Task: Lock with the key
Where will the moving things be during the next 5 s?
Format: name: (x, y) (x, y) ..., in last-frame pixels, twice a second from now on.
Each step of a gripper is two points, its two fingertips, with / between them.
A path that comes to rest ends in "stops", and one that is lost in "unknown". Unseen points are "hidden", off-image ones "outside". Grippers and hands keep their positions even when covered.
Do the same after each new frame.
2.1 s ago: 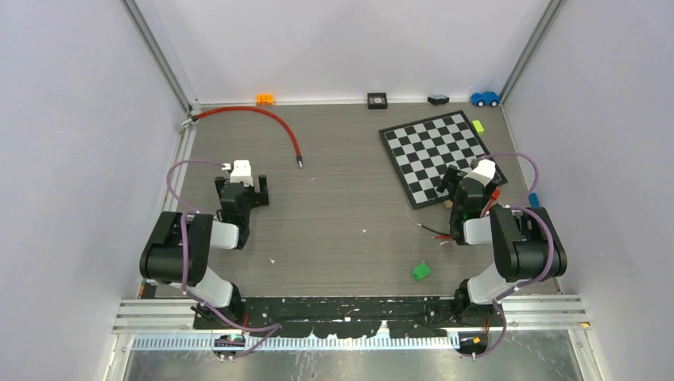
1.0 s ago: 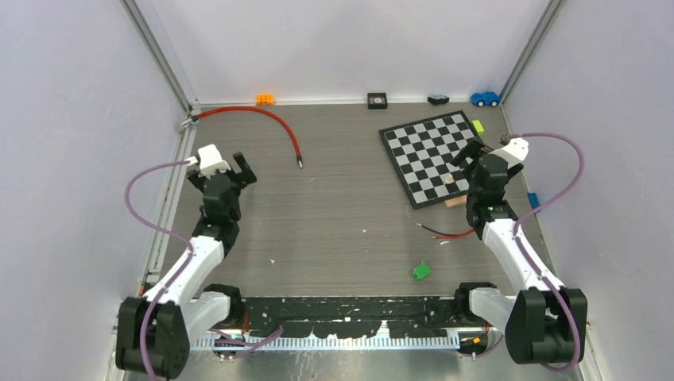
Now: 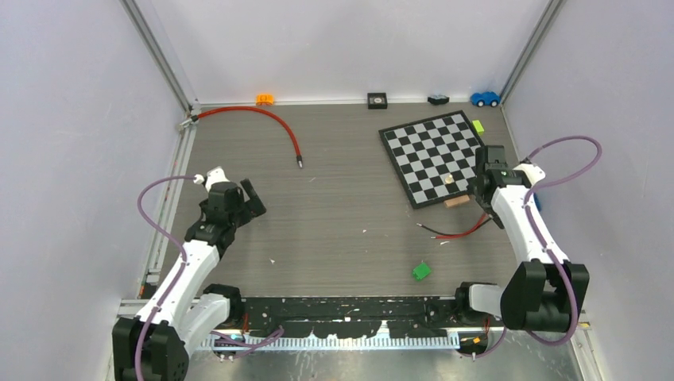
red cable lock: (478, 221) (478, 221) (478, 221) (478, 221) (477, 220) (472, 209) (461, 196) (403, 200) (353, 230) (345, 245) (345, 245)
black cable lock: (469, 229) (469, 229) (469, 229) (469, 229) (469, 229) (470, 223) (460, 213) (406, 222) (363, 244) (355, 256) (356, 255)
robot's right gripper: (483, 198)/(504, 222) (486, 211)/(504, 233) (487, 199)/(503, 219) (494, 189)/(509, 211) (493, 201)/(503, 216) (494, 204)/(501, 214) (497, 180)/(504, 191) (419, 168)/(431, 175) (355, 210)/(368, 212) (347, 213)/(371, 216) (355, 215)/(369, 217)

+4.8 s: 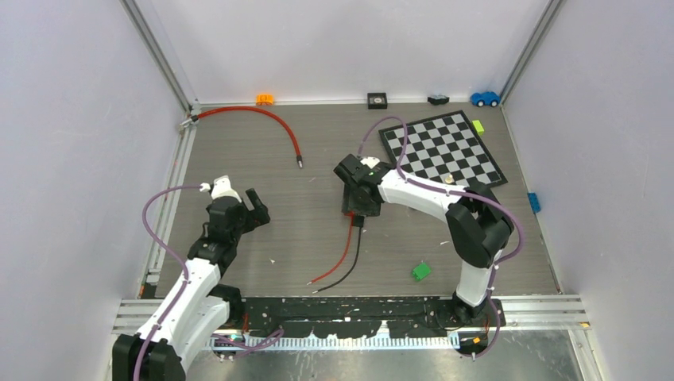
black cable lock: (355, 256) (357, 255) (359, 256) (366, 260) (365, 252) (362, 241) (360, 250) (357, 253) (346, 258) (335, 262) (332, 267)
robot's left gripper: (238, 217)/(264, 207) (238, 217)/(264, 207) (237, 218)/(263, 208) (237, 220)/(264, 210) (243, 198)/(270, 188) (340, 210)/(368, 226) (361, 215)/(384, 231) (376, 230)/(387, 237) (372, 234)/(373, 235) (357, 253)/(358, 254) (346, 262)/(347, 263)
robot's right gripper: (350, 213)/(367, 214) (358, 217)/(370, 218) (360, 220)/(374, 221) (366, 225)/(378, 226) (372, 209)/(384, 210) (377, 199)/(388, 203) (382, 202)/(391, 208) (383, 204)/(392, 211) (382, 203)/(399, 213) (373, 214)/(385, 212) (376, 242)/(381, 221)

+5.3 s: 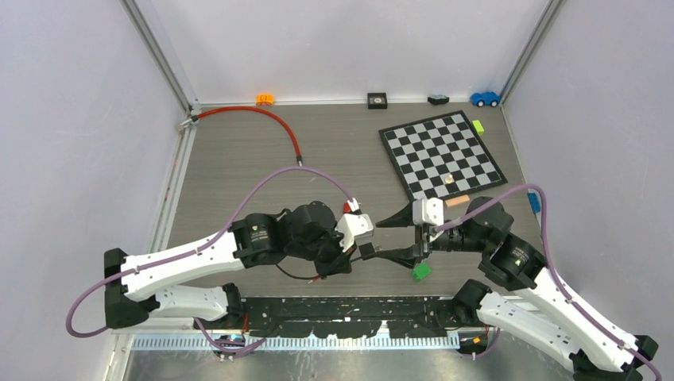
black cable lock: (330, 269) (331, 269) (335, 269) (338, 263) (341, 257) (341, 253) (337, 251) stops
robot's left gripper: (349, 267)/(350, 268) (350, 266)/(351, 267) (354, 271)/(354, 272) (352, 262)/(357, 277) (344, 259)/(348, 273) (337, 259)/(338, 263) (333, 255)/(334, 257) (333, 257)/(334, 258) (336, 259)/(336, 260) (338, 258)/(339, 259) (343, 255)/(344, 256)
robot's right gripper: (374, 252)/(374, 225) (372, 265)/(368, 240) (366, 267)/(362, 247) (365, 265)/(364, 257) (363, 264)/(363, 257) (367, 259)/(368, 253) (367, 270)/(373, 244) (368, 266)/(372, 233) (353, 256)/(354, 239) (346, 252)/(346, 240) (344, 250)/(344, 248)

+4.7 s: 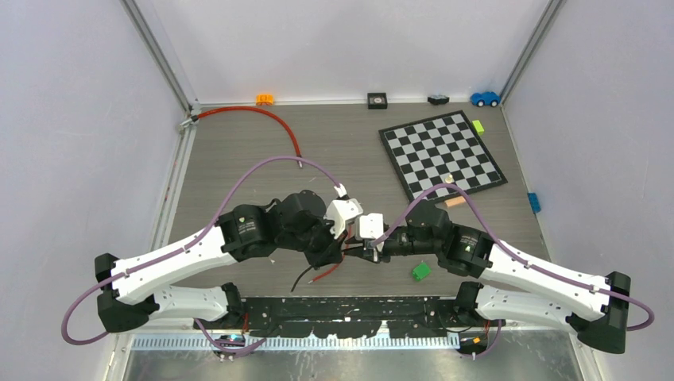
black cable lock: (336, 254) (331, 249) (347, 233) (369, 189) (379, 180) (379, 179) (379, 181) (363, 185) (363, 235) (364, 244) (366, 250)
robot's left gripper: (340, 257)/(341, 258) (343, 250)/(349, 259) (316, 225)/(330, 254) (306, 205)/(326, 227) (341, 199)/(365, 221) (352, 200)/(376, 219) (364, 206)/(372, 211) (345, 209)/(354, 216) (347, 246)/(352, 256) (347, 254)/(352, 263) (348, 259)/(352, 268)
robot's right gripper: (345, 252)/(344, 243) (346, 248)/(346, 248) (366, 236)/(366, 236) (368, 191)/(368, 191) (374, 178)/(375, 179) (374, 176)/(375, 177) (373, 178)/(374, 179) (388, 187)/(405, 184) (368, 252)/(370, 214) (366, 262)/(360, 240) (364, 251)/(364, 251)

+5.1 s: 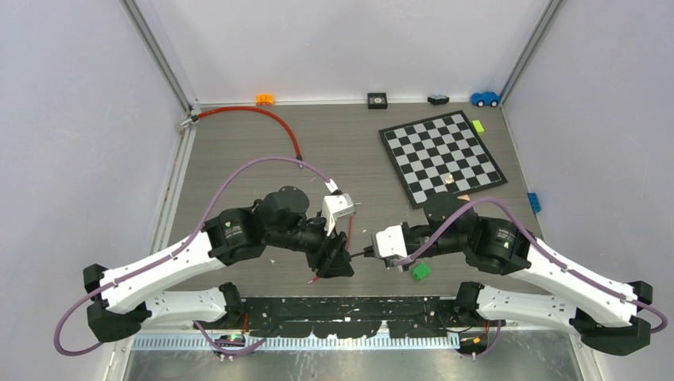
black cable lock: (366, 252) (371, 252) (371, 254) (370, 255) (369, 255) (350, 253) (326, 237) (322, 234) (323, 234) (303, 232) (280, 233)
robot's left gripper: (347, 256)/(353, 272) (329, 237)/(338, 269) (331, 239)/(338, 267) (337, 249)/(341, 265) (343, 259)/(344, 265) (332, 259)/(333, 265) (305, 247)/(308, 252) (304, 243)/(307, 249) (306, 247)/(309, 254) (305, 251)/(307, 257) (292, 241)/(294, 248)
robot's right gripper: (364, 252)/(364, 251) (363, 251)/(363, 251) (358, 257)/(358, 257) (358, 258)/(358, 257) (359, 258)/(359, 257) (366, 266)/(367, 236) (369, 254)/(377, 226) (355, 228)/(368, 206) (360, 216)/(364, 210) (341, 208)/(342, 207) (290, 214)/(290, 213)

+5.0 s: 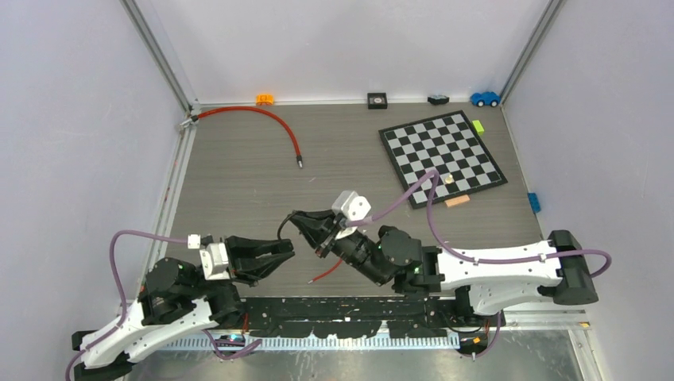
black cable lock: (280, 233) (279, 237) (283, 242) (284, 245) (283, 245) (280, 244) (281, 245) (278, 244) (274, 242) (269, 241) (264, 244)
robot's right gripper: (290, 214)/(291, 213) (285, 219)/(285, 218) (294, 219)/(294, 218) (288, 225)/(289, 224) (285, 228)/(286, 228) (284, 229)/(285, 228) (281, 231)/(282, 230) (278, 233)/(279, 232) (279, 231)/(280, 230) (274, 230)/(275, 230) (270, 235)/(271, 234)

